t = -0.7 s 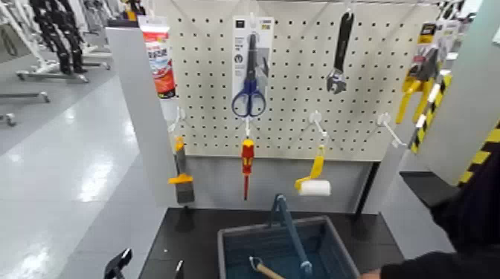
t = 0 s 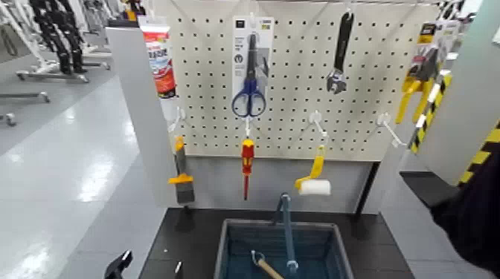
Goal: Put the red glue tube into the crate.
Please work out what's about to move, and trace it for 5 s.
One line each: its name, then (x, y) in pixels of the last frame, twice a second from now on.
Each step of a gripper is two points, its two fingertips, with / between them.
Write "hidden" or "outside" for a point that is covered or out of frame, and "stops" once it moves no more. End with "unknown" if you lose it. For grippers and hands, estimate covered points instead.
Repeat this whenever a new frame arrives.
red glue tube: (160, 66) (160, 66) (160, 66) (160, 66) (160, 66) (160, 66) (160, 66) (160, 66) (160, 66) (160, 62) (178, 46)
robot's left gripper: (131, 257)/(181, 268) (137, 246)/(185, 256) (142, 187)/(185, 195) (132, 135)/(172, 143) (132, 100)/(166, 108) (135, 77)/(163, 84) (150, 72)/(170, 80) (161, 69)/(175, 76) (170, 69)/(172, 70) (169, 66)/(171, 67) (182, 42)/(184, 44)

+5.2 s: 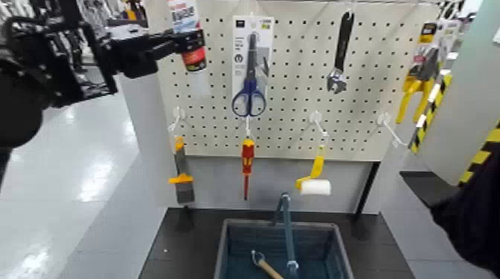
red glue tube: (190, 37) (227, 75) (259, 117) (260, 164) (258, 194) (257, 215) (255, 228) (255, 251) (241, 277) hidden hidden
robot's left gripper: (199, 35)/(201, 36) (245, 55)/(247, 56) (271, 119)/(273, 120) (270, 166)/(271, 166) (264, 193)/(266, 193) (264, 215)/(265, 216) (262, 227)/(264, 227) (259, 229)/(264, 232) (247, 225)/(263, 234) (239, 215)/(259, 229) (190, 208)/(223, 231)

